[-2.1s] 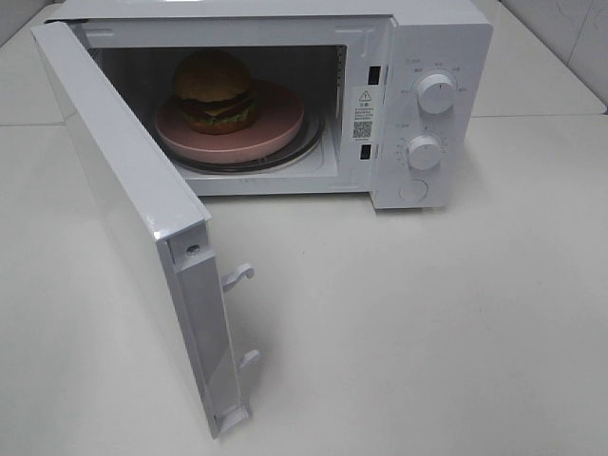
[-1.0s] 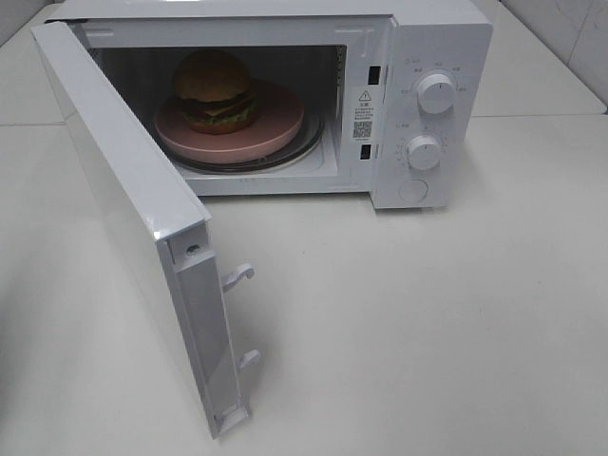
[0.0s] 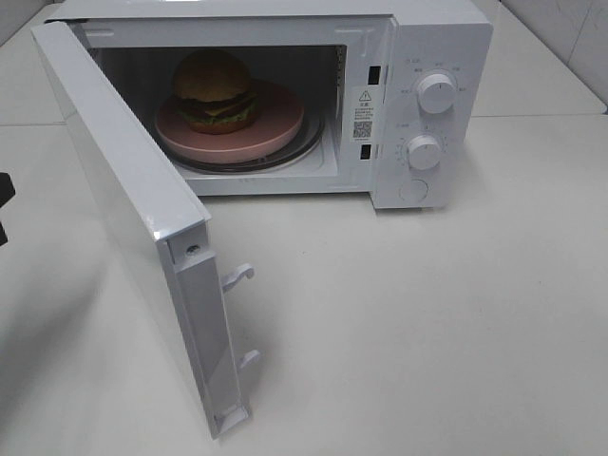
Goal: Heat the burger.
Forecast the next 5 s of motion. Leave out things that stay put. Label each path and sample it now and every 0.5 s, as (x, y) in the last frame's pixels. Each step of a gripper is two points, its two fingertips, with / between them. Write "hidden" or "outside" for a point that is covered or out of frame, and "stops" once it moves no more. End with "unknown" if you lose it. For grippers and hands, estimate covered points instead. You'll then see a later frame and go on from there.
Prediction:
white microwave door: (139, 209) (139, 209) (139, 209) (176, 194) (196, 174) (217, 153) (226, 133) (228, 126) (228, 122) stops
left gripper: (8, 178)/(12, 189) (26, 181)/(30, 193) (82, 182)/(86, 194) (108, 181)/(113, 192) (137, 162)/(142, 171) (165, 142)/(170, 150) (192, 112)/(196, 120) (212, 101)/(217, 109) (254, 103)/(259, 111) (303, 90)/(308, 97) (332, 83)/(337, 91)

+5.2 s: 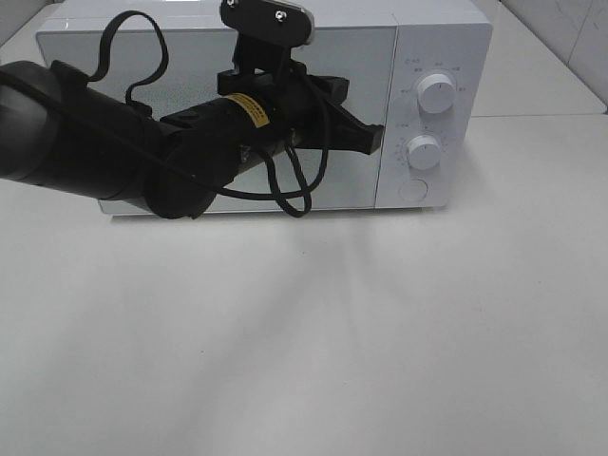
left gripper: (341, 82)/(347, 89) (355, 145)/(363, 153) (339, 225)/(346, 227) (281, 243)/(290, 241) (148, 210)/(157, 206) outside outside outside outside outside outside

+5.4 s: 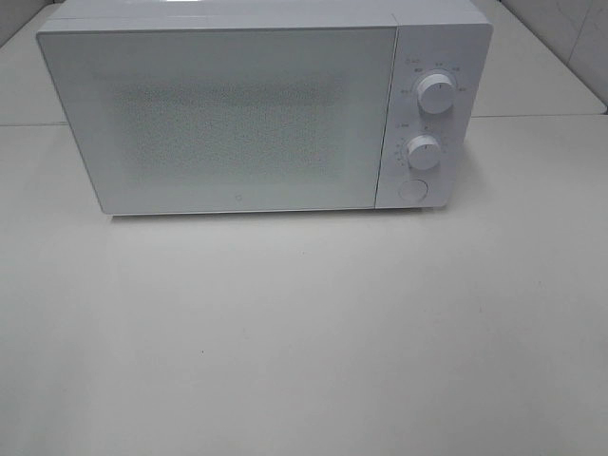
right gripper: outside outside outside outside outside outside (575, 97)/(606, 91) (481, 151)/(560, 142) (419, 156)/(491, 151) (400, 154)/(465, 152) (403, 151)/(460, 149)

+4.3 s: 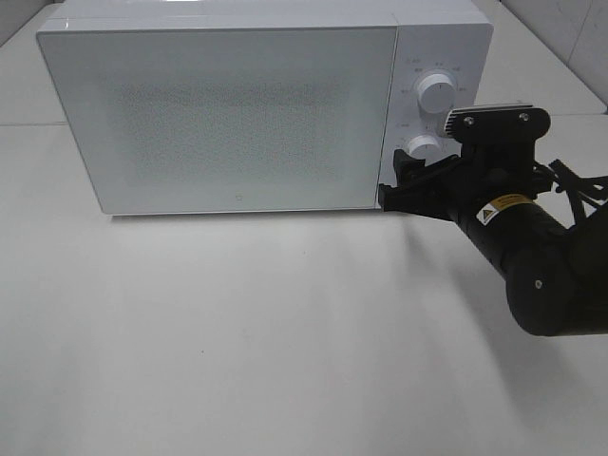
right gripper: (399, 156)/(466, 153) (402, 152)/(462, 150) (399, 154)/(454, 152) (392, 160)/(444, 157) (397, 156)/(442, 154) (401, 150)/(445, 149) (413, 142)/(434, 158) (424, 134)/(424, 169) (427, 135)/(417, 170) (428, 135)/(410, 170) (419, 131)/(399, 170)

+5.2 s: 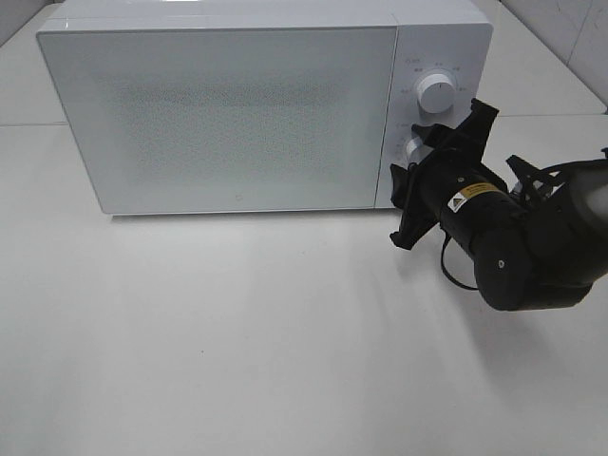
right gripper: (416, 129)/(395, 170) (416, 122)/(385, 180) (439, 118)/(404, 180) (444, 120)/(434, 185) (451, 111)/(468, 177) (409, 149)/(423, 169) (429, 218)/(429, 207) outside outside outside outside

